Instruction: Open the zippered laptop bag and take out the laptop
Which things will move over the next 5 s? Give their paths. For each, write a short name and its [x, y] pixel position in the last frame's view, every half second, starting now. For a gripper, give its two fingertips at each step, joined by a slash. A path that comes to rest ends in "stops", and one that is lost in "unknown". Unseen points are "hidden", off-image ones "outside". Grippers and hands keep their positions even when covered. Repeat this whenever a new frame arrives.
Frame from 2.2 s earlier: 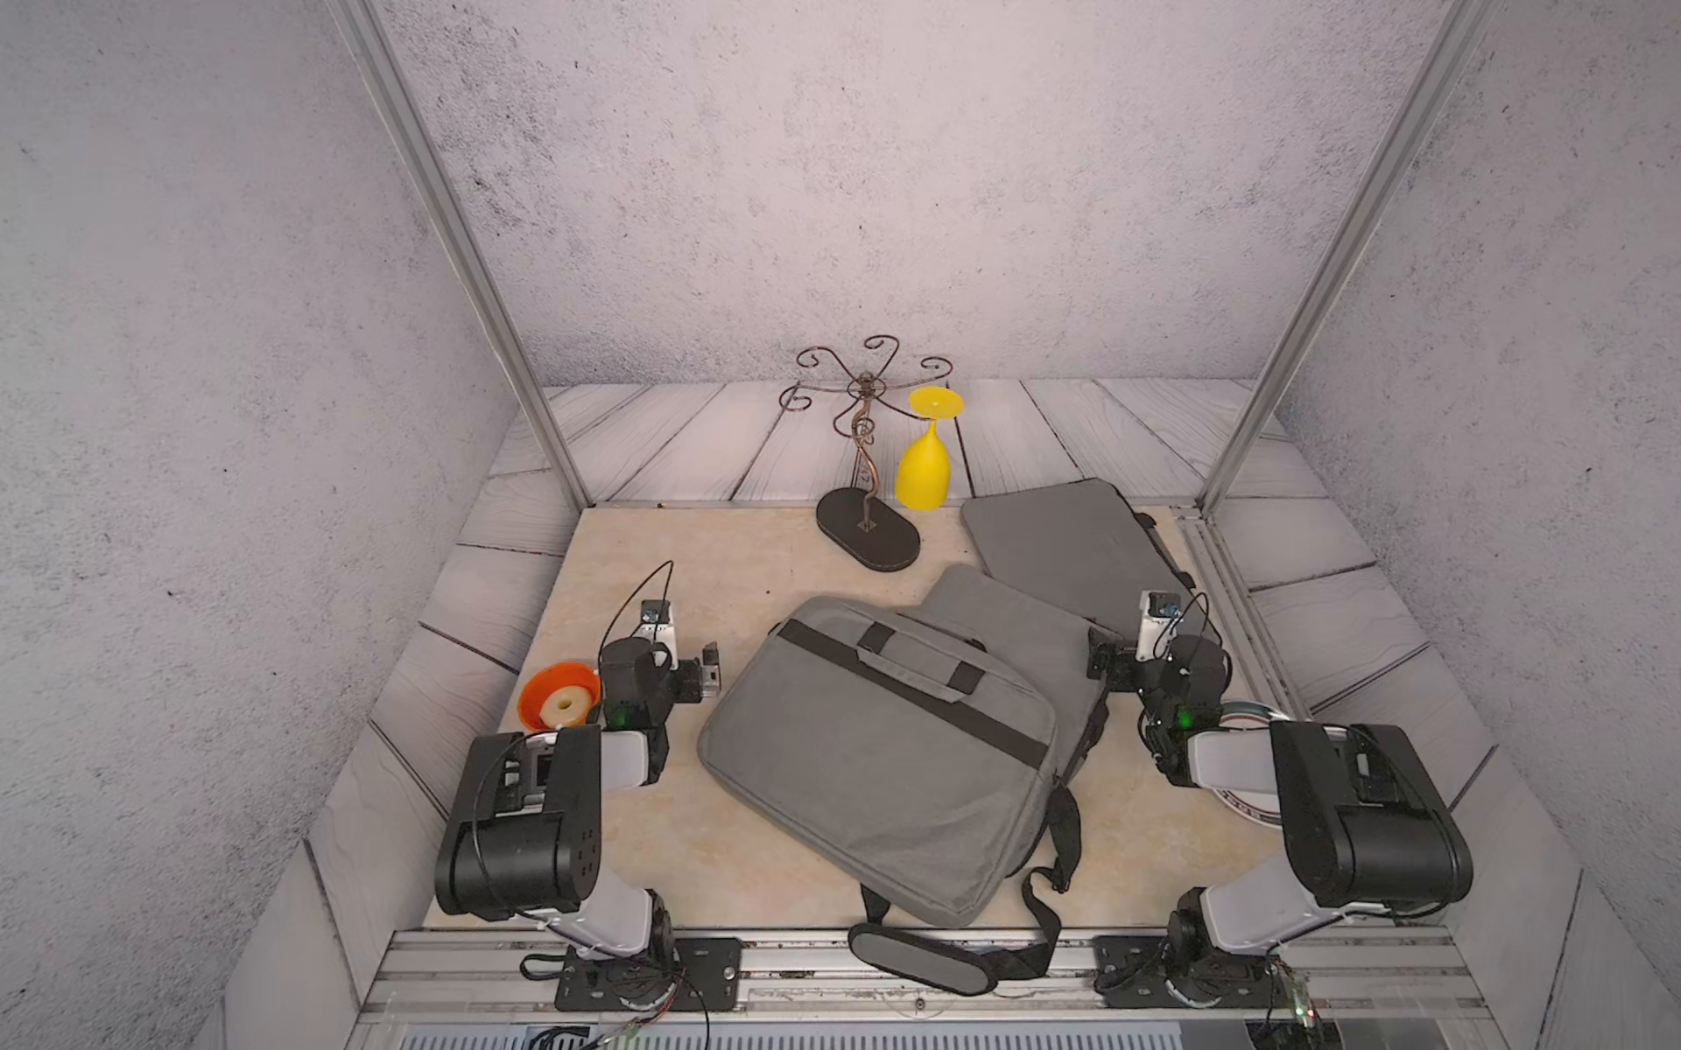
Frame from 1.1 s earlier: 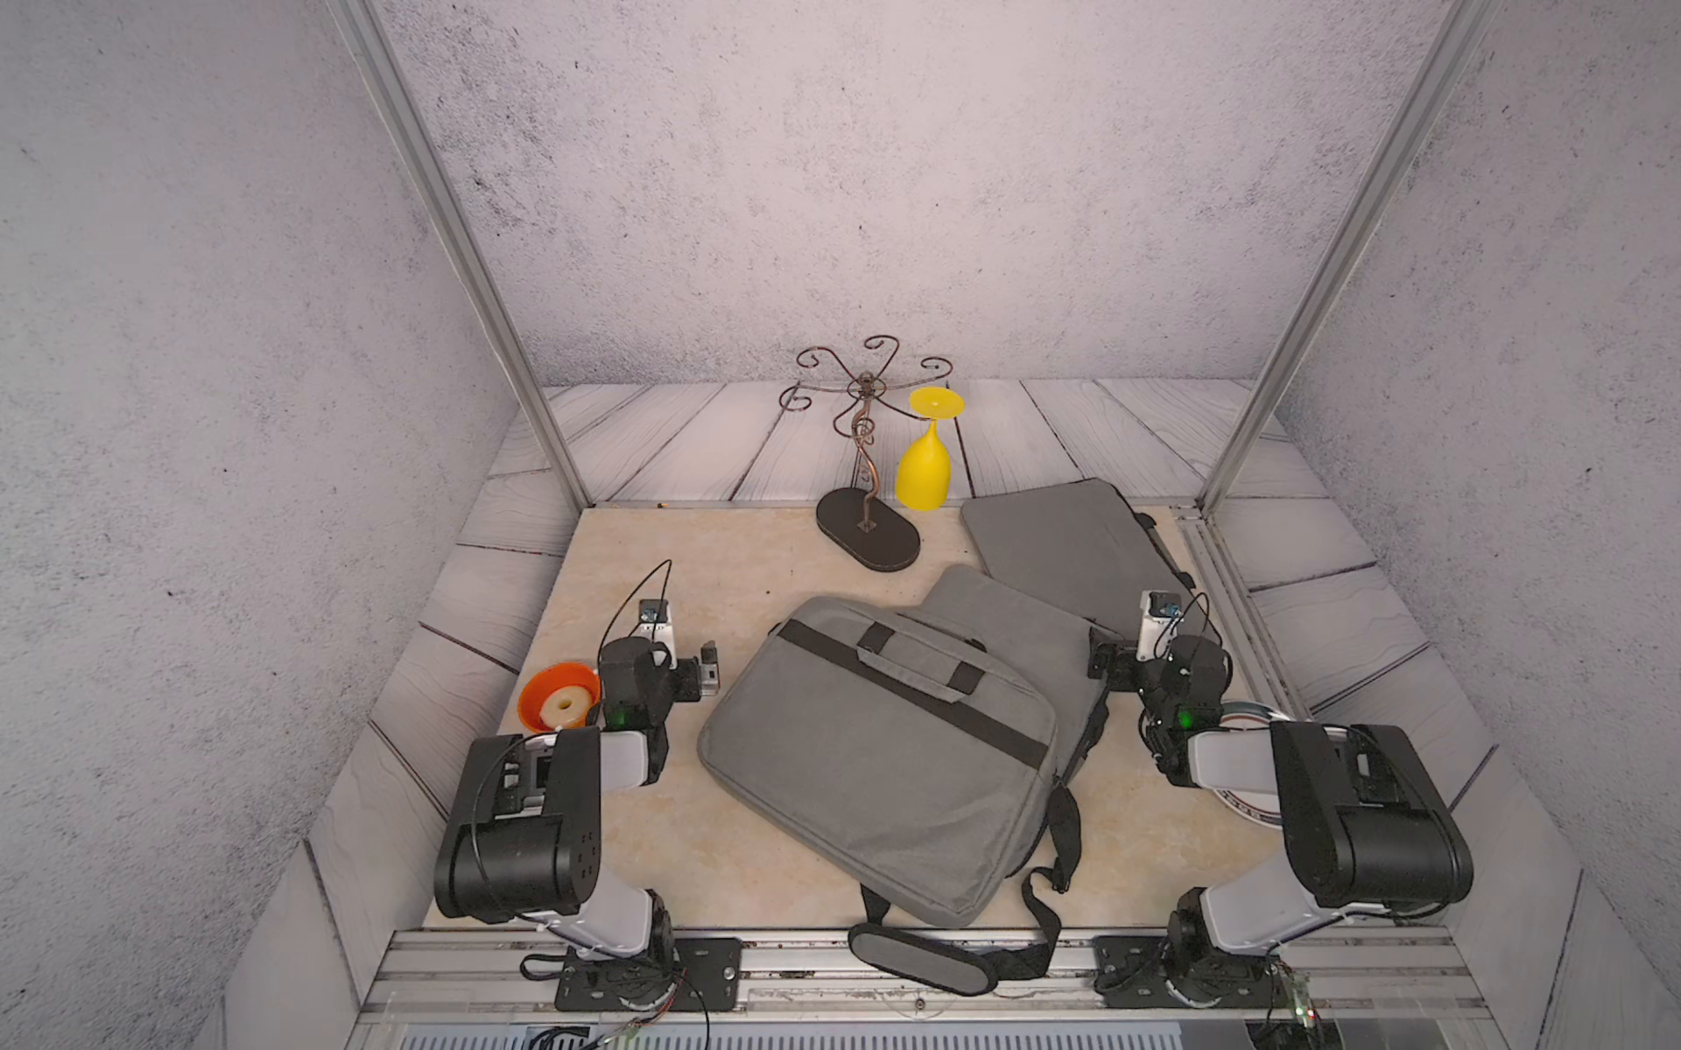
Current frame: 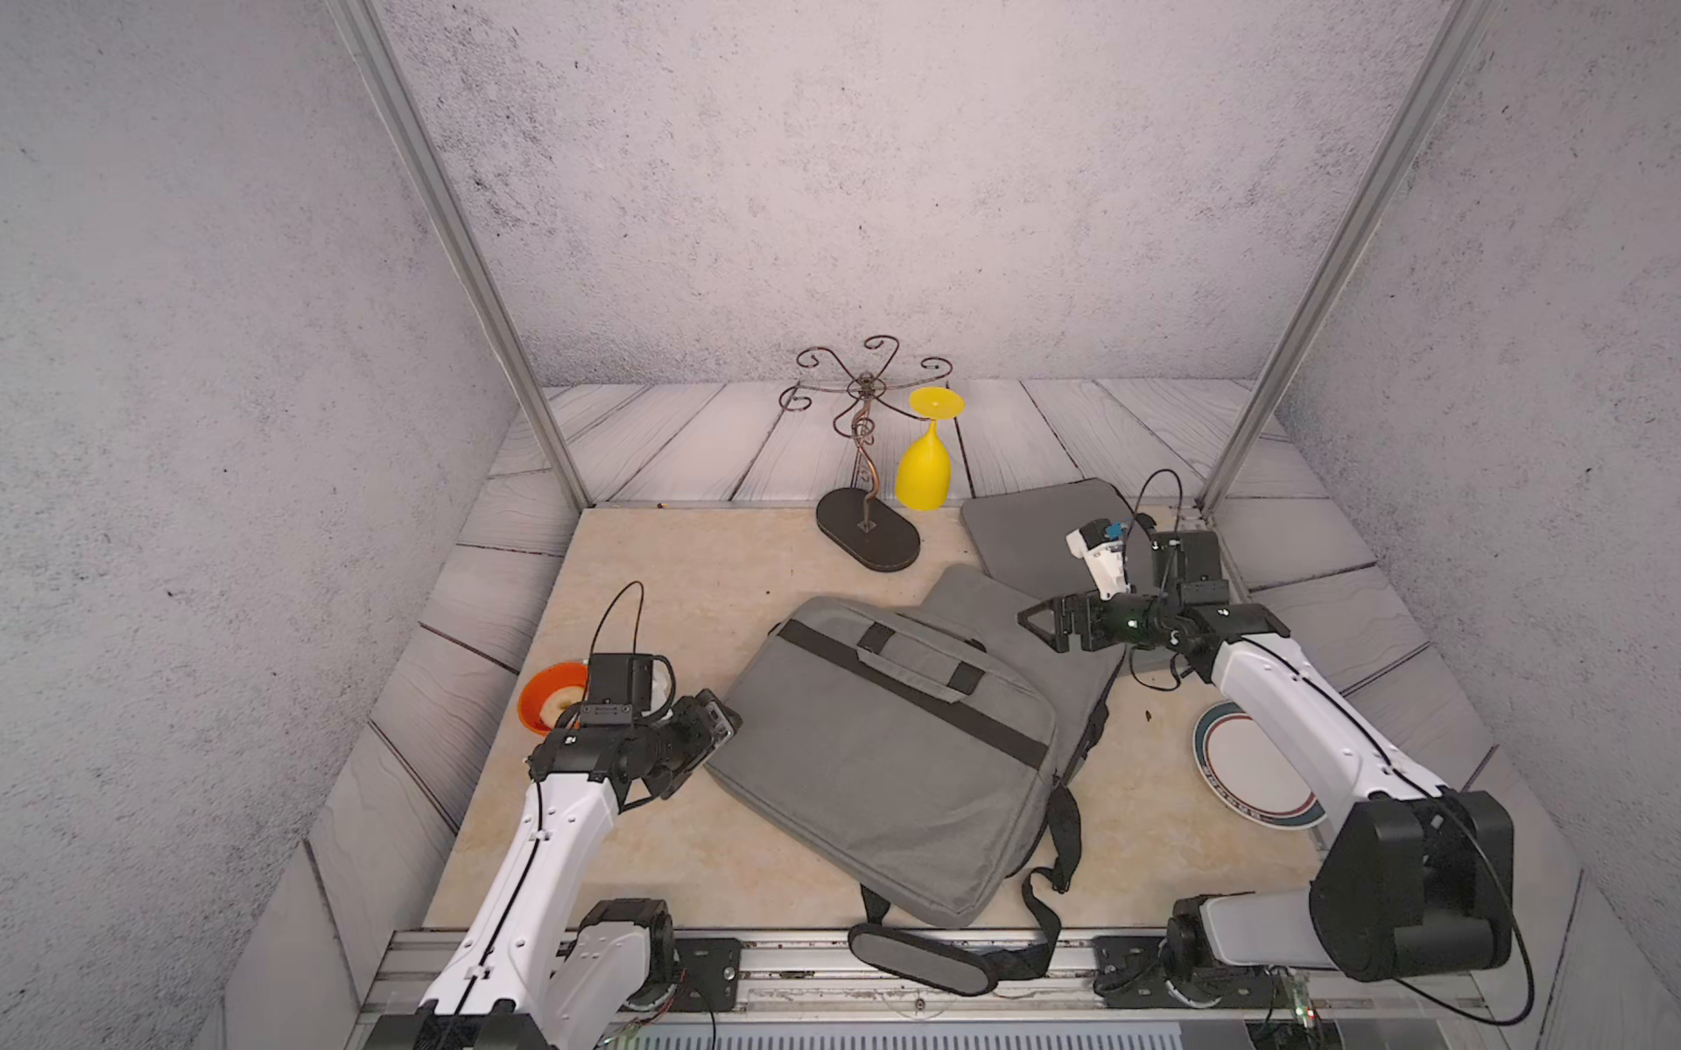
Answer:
gray laptop bag with shoulder strap: [883, 756] [883, 756] [884, 755] [888, 753] [888, 745] [879, 728] [839, 683] [821, 676] stops
robot's left gripper: [699, 759]/[739, 721] [737, 804]/[760, 776] [751, 787]/[755, 782] [751, 785]/[754, 781] [751, 779]/[754, 776] [736, 715]/[741, 712] [723, 621]/[727, 619] [729, 613]/[732, 612] [729, 606]/[749, 598] [700, 651]/[735, 637] [686, 791]/[722, 765]
robot's right gripper: [1019, 618]/[1063, 606] [971, 658]/[1004, 643] [947, 684]/[974, 667] [946, 673]/[970, 660] [951, 675]/[953, 674] [955, 662]/[957, 662] [927, 657]/[929, 657] [899, 663]/[901, 664] [892, 676]/[916, 682] [921, 638]/[958, 642] [906, 655]/[939, 659]

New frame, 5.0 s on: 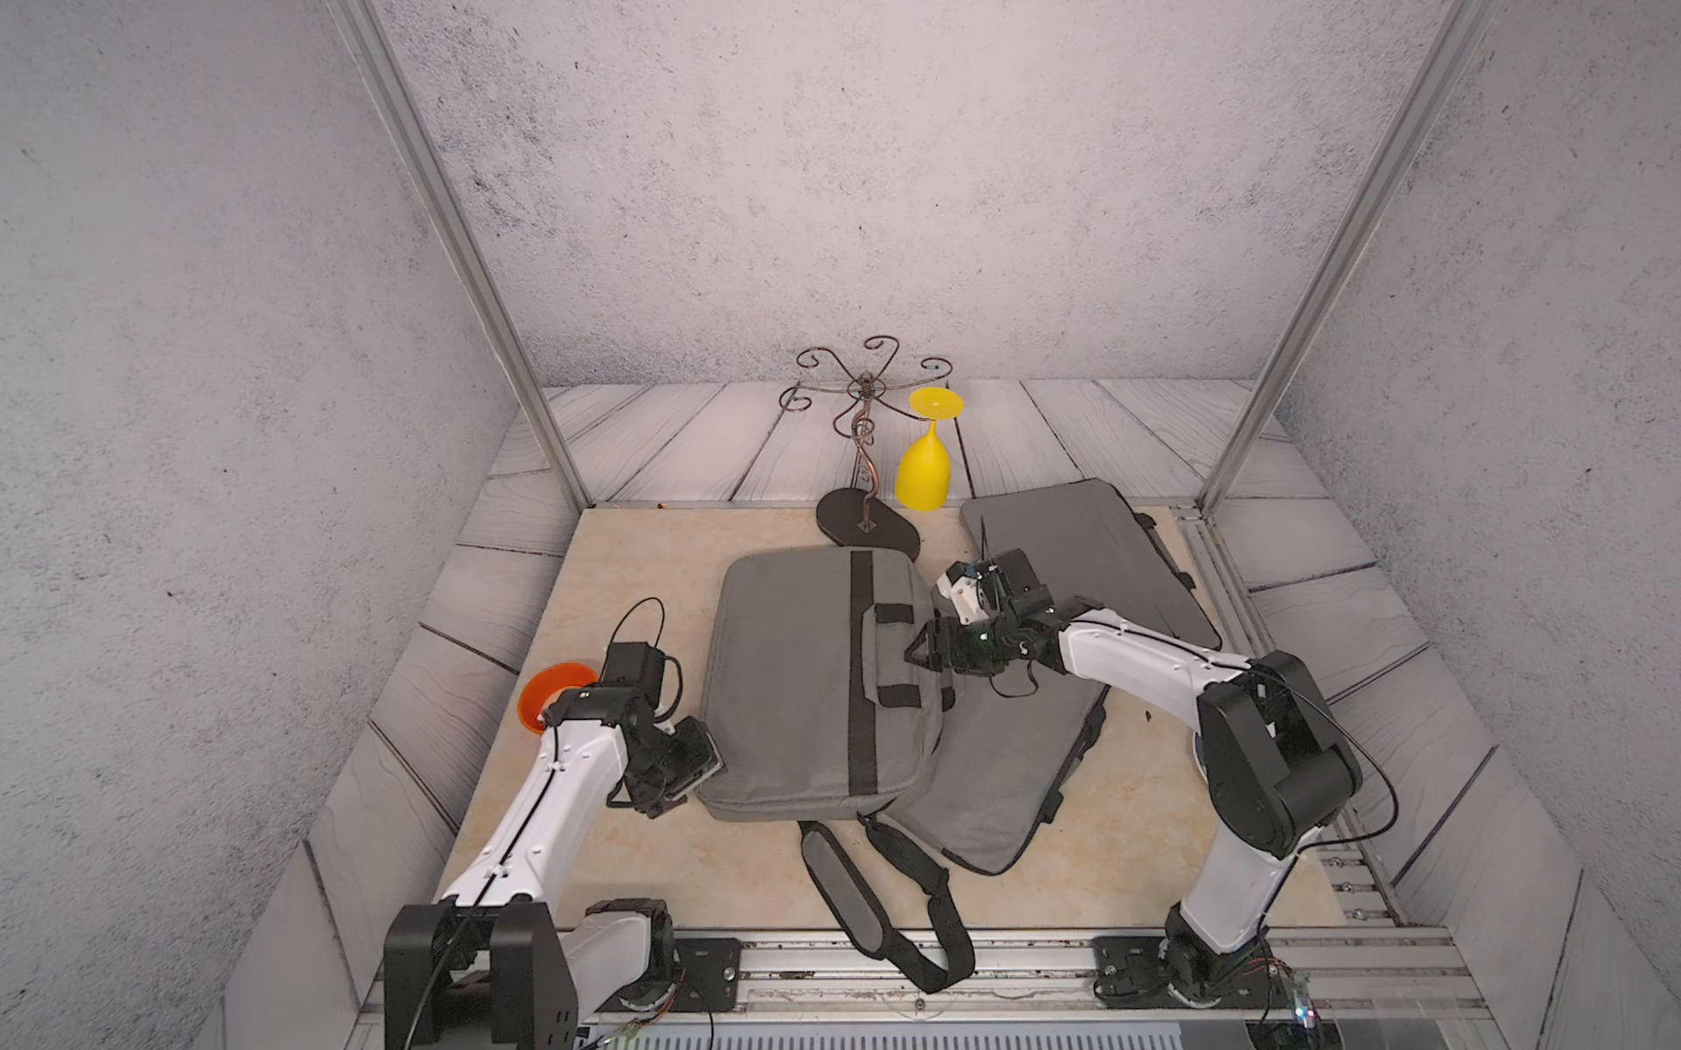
gray laptop bag with shoulder strap: [819, 682] [822, 674] [822, 640] [832, 635] [816, 645] [828, 654] [860, 656] [873, 667] stops
curly metal glass stand: [867, 457] [867, 457] [867, 457] [892, 451] stops
yellow plastic wine glass: [927, 451] [927, 451] [927, 451] [961, 442] stops
robot's left gripper: [686, 797]/[723, 770] [715, 783]/[716, 782] [695, 685]/[697, 684] [705, 640]/[707, 639] [674, 655]/[677, 654] [678, 629]/[681, 628] [730, 621]/[736, 619] [723, 625]/[752, 616] [716, 646]/[748, 633] [722, 744]/[753, 721] [739, 813]/[769, 786]
robot's right gripper: [906, 655]/[939, 660] [912, 662]/[914, 662] [906, 642]/[907, 643] [899, 643]/[900, 643] [867, 665]/[869, 665] [847, 694]/[848, 694] [862, 716]/[879, 714] [870, 706]/[909, 694] [887, 773]/[911, 714] [860, 824]/[856, 754] [846, 780]/[846, 774]

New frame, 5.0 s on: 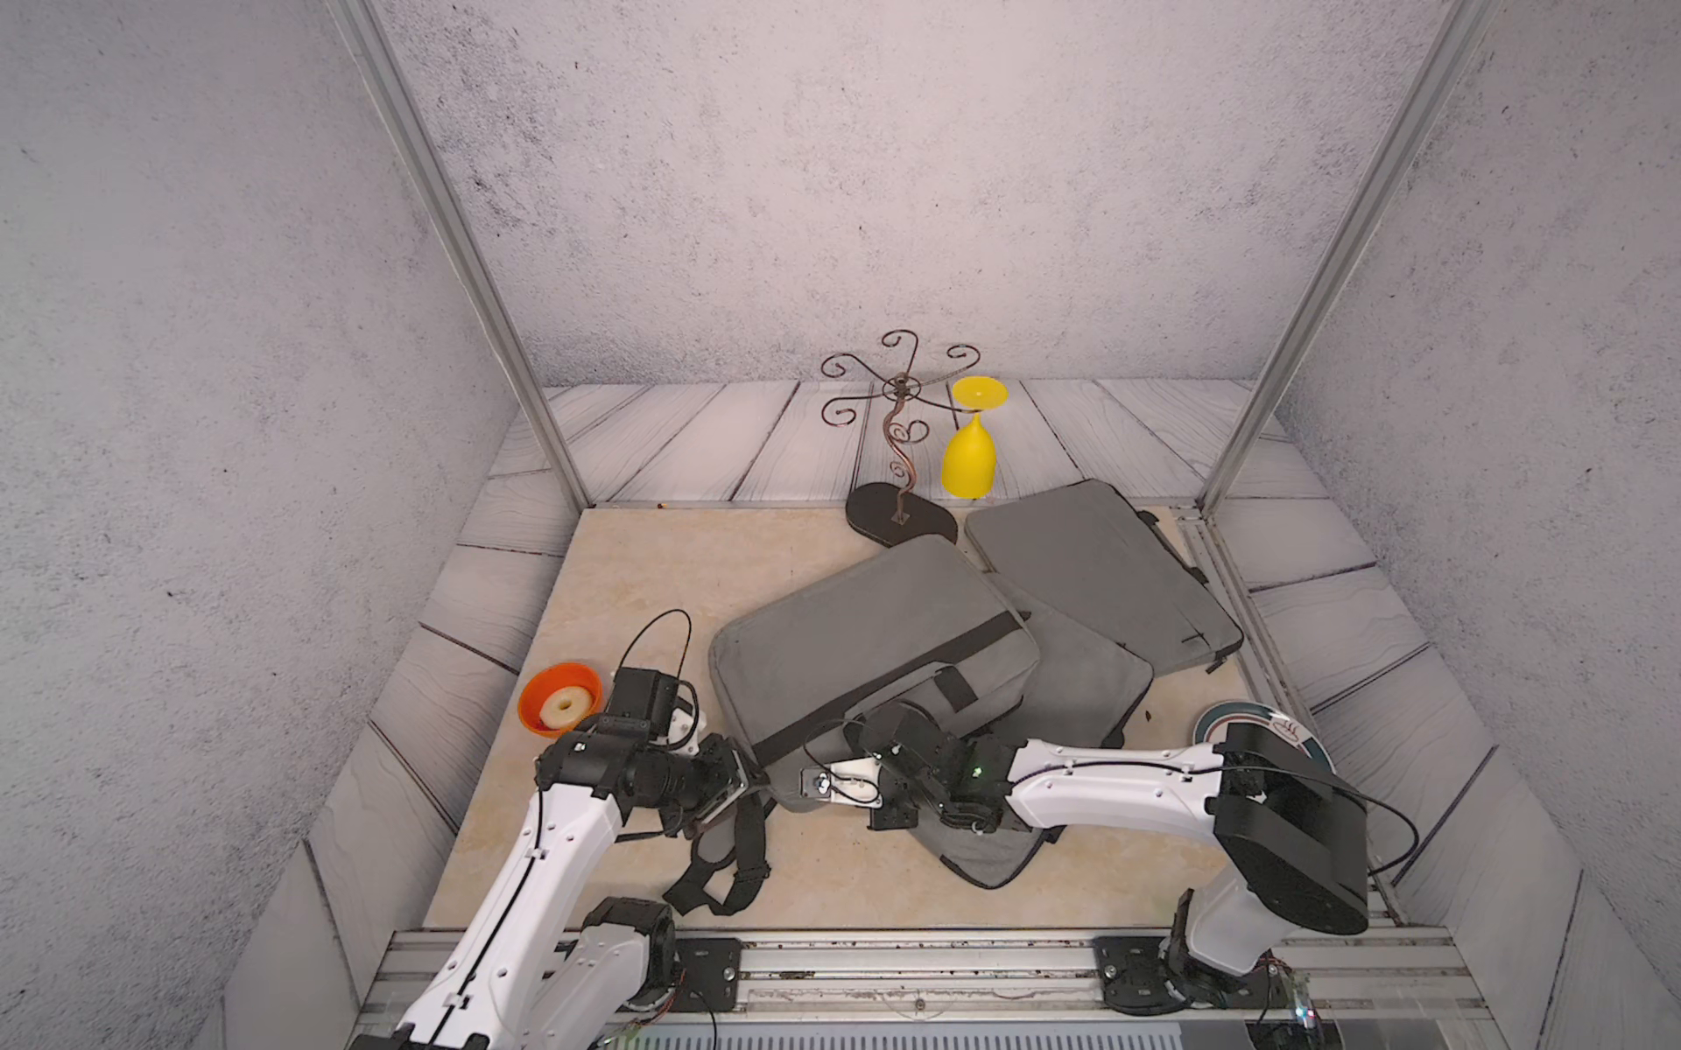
robot's left gripper: [737, 808]/[768, 781] [776, 826]/[791, 810] [740, 787]/[753, 777] [720, 756]/[739, 742] [738, 783]/[759, 767] [757, 756]/[774, 744] [764, 741]/[782, 735] [773, 738]/[787, 732] [778, 727]/[796, 723] [782, 731]/[788, 730] [781, 740]/[782, 739]
robot's right gripper: [847, 784]/[847, 773] [845, 758]/[846, 756] [857, 737]/[858, 735] [859, 740]/[859, 737] [854, 732]/[855, 730] [856, 725]/[857, 723] [859, 720]/[860, 718] stops

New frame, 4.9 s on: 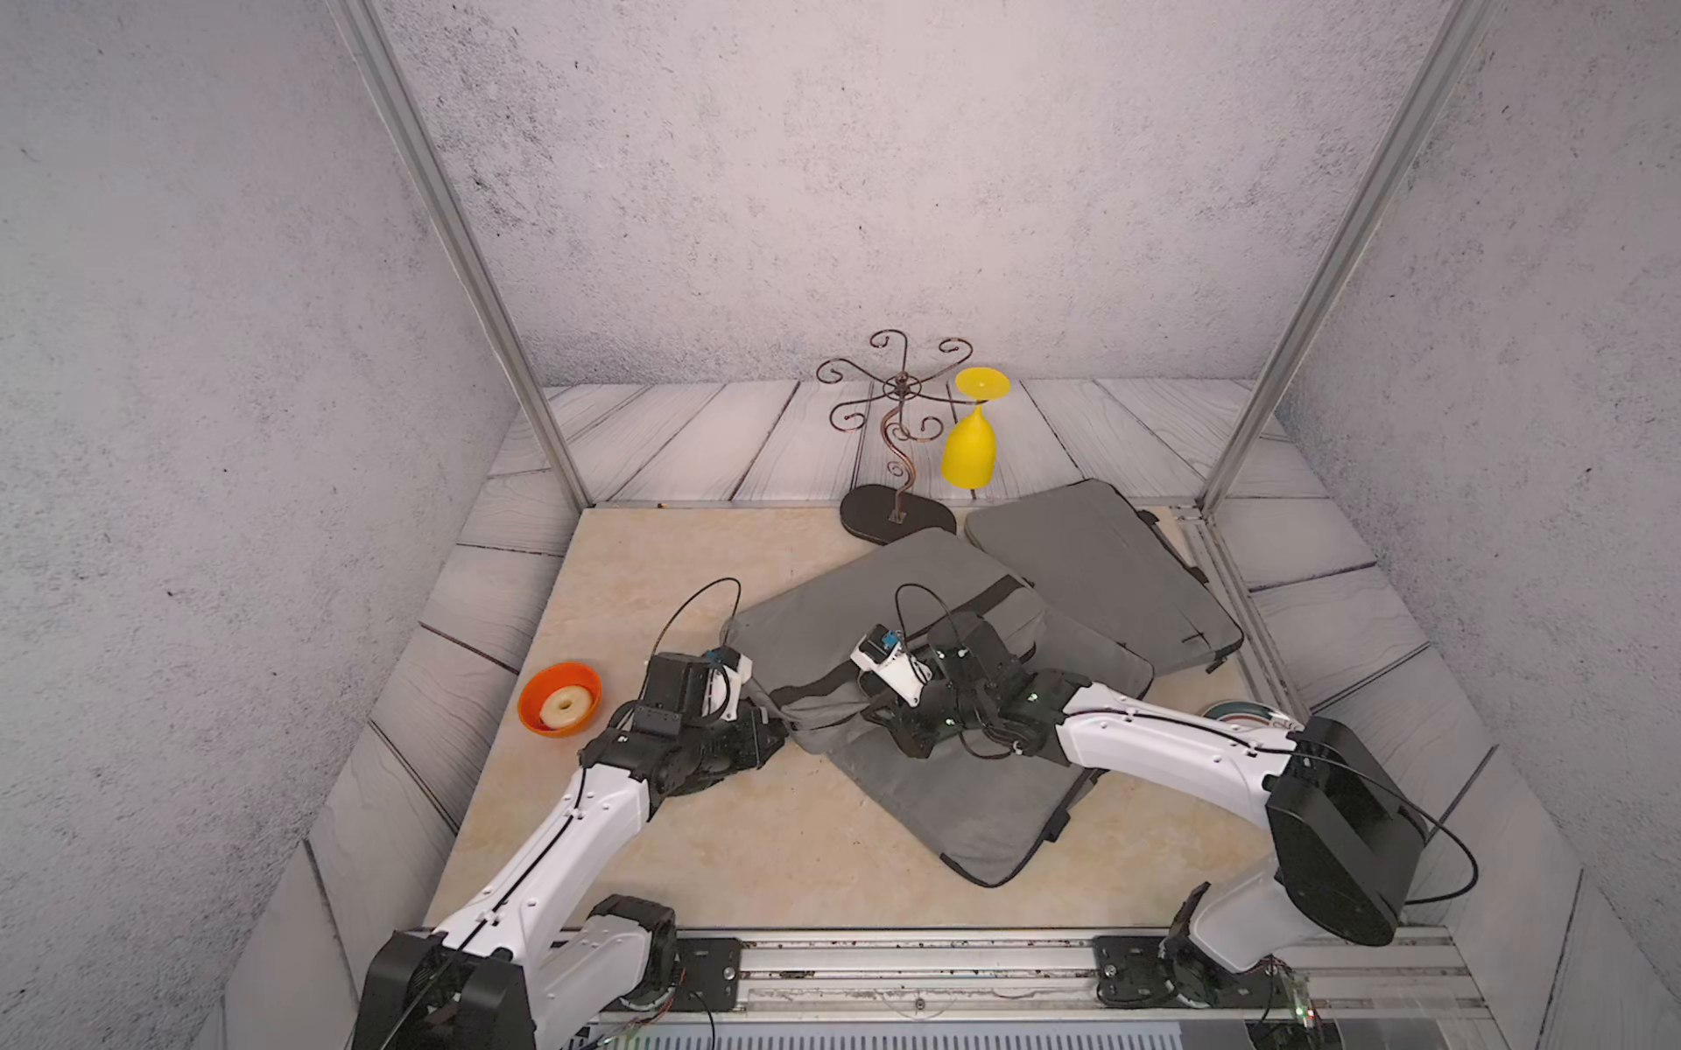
robot's left gripper: [782, 740]/[782, 740] [770, 737]/[784, 732] [776, 735]/[792, 731] [762, 724]/[780, 720] [749, 729]/[763, 727] [739, 724]/[758, 722] [753, 742]/[774, 739] [768, 731]/[787, 730] [778, 732]/[780, 732] [781, 739]/[783, 739] [783, 755]/[785, 755]

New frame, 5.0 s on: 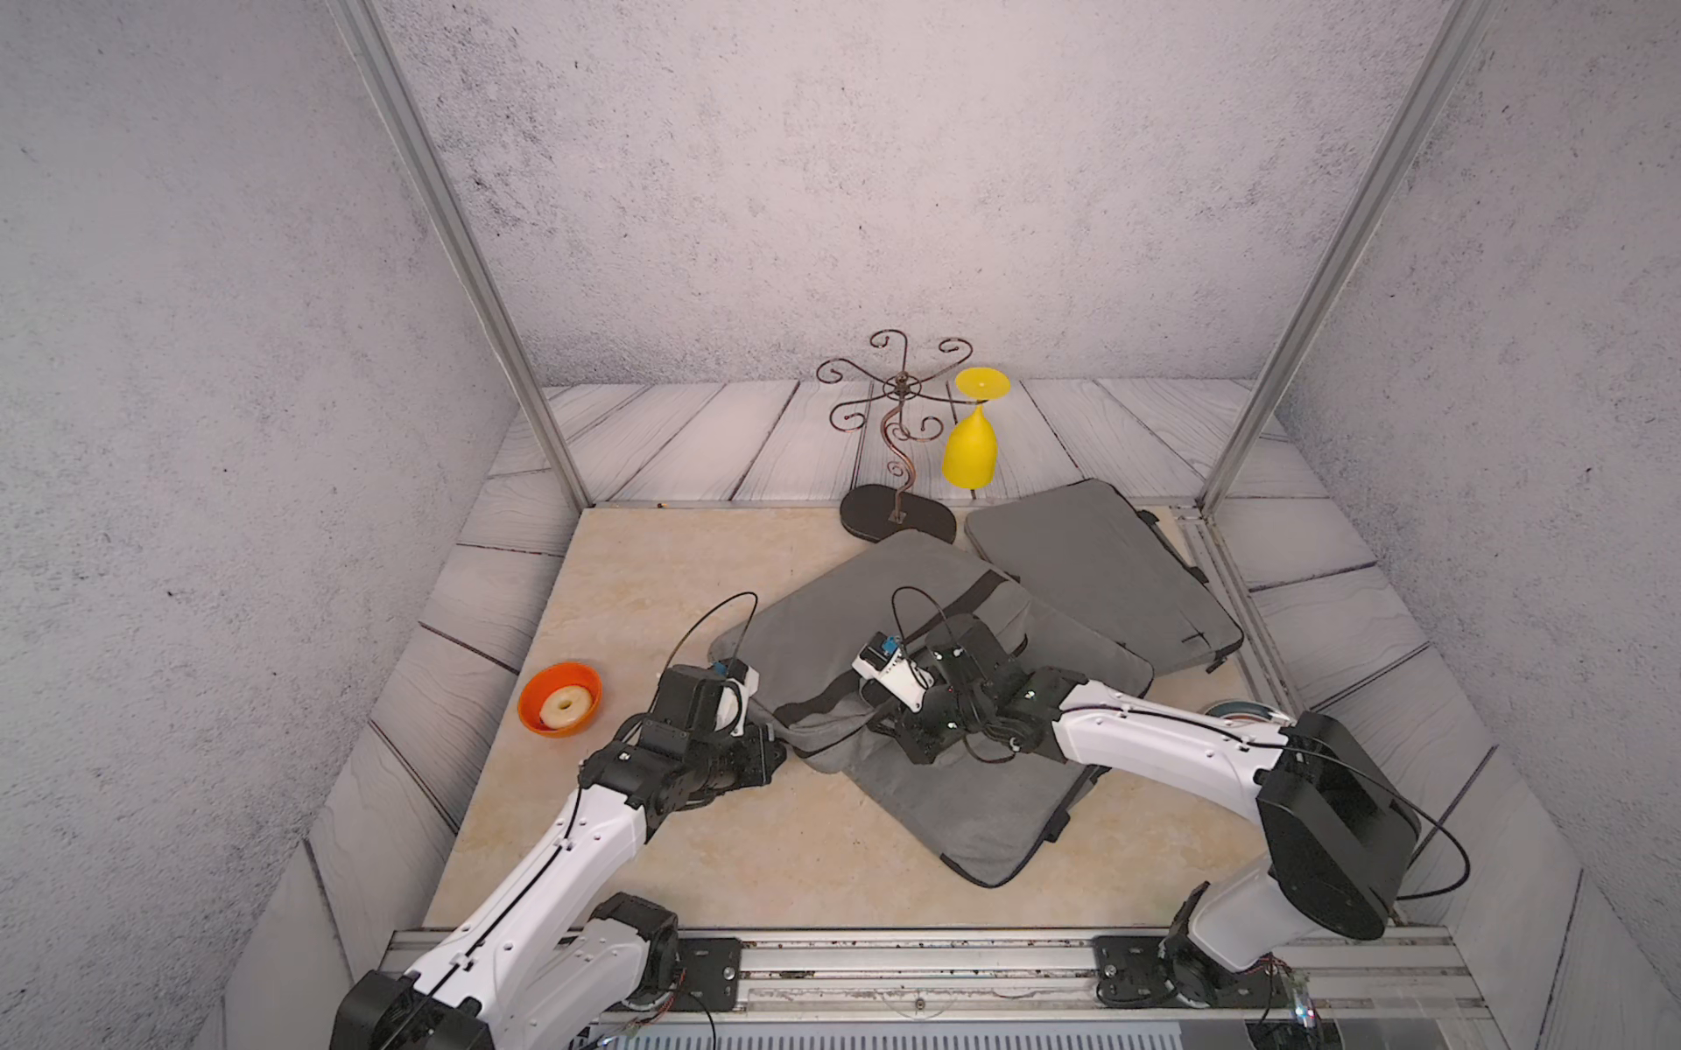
robot's left gripper: [783, 756]/[785, 756] [793, 755]/[794, 754] [797, 751]/[803, 749] [793, 747]/[793, 747] [802, 763]/[803, 763] [841, 755]/[841, 755] [854, 756]/[861, 756] [808, 752]/[834, 745] [776, 763]/[804, 737] [787, 752]/[808, 725] [800, 733]/[801, 732]
robot's right gripper: [871, 721]/[872, 720] [872, 721]/[873, 719] [867, 714]/[869, 713] [866, 712]/[867, 710] [864, 709]/[865, 708] [862, 712]/[864, 710] [864, 719]/[867, 715] [870, 725]/[881, 710] [881, 734]/[895, 715] [892, 751]/[910, 726] [870, 788]/[886, 754]

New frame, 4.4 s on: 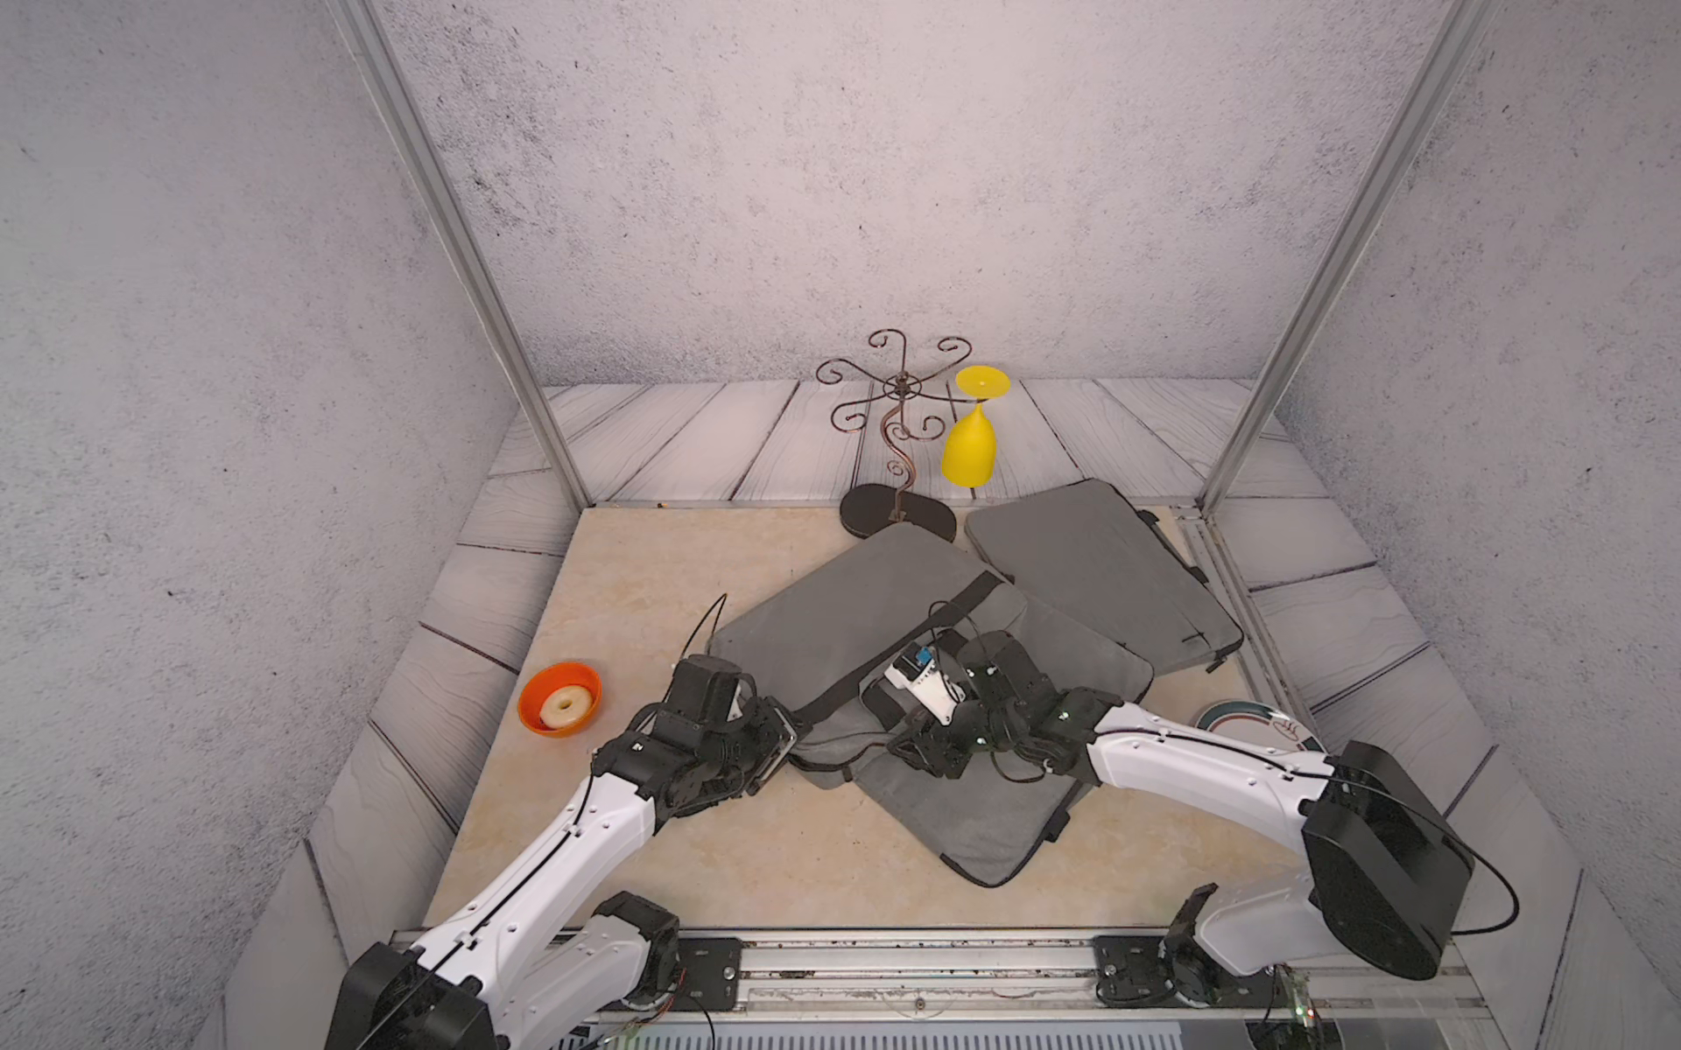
robot's left gripper: [786, 756]/[808, 727] [800, 734]/[801, 733] [801, 730]/[802, 729] [801, 730]/[802, 729] [799, 727]/[800, 726] [784, 725]/[786, 724] [770, 731]/[771, 730] [759, 736]/[760, 735] [760, 739]/[761, 738] [762, 748]/[766, 744] [725, 718]/[761, 700]
robot's right gripper: [890, 747]/[907, 723] [876, 784]/[893, 751] [844, 788]/[856, 769] [841, 773]/[845, 768] [852, 769]/[853, 768] [910, 754]/[911, 753] [987, 692]/[989, 692] [1022, 653]/[1023, 653] [1023, 650]/[1042, 644] [997, 643]/[1035, 655] [977, 650]/[1010, 666]

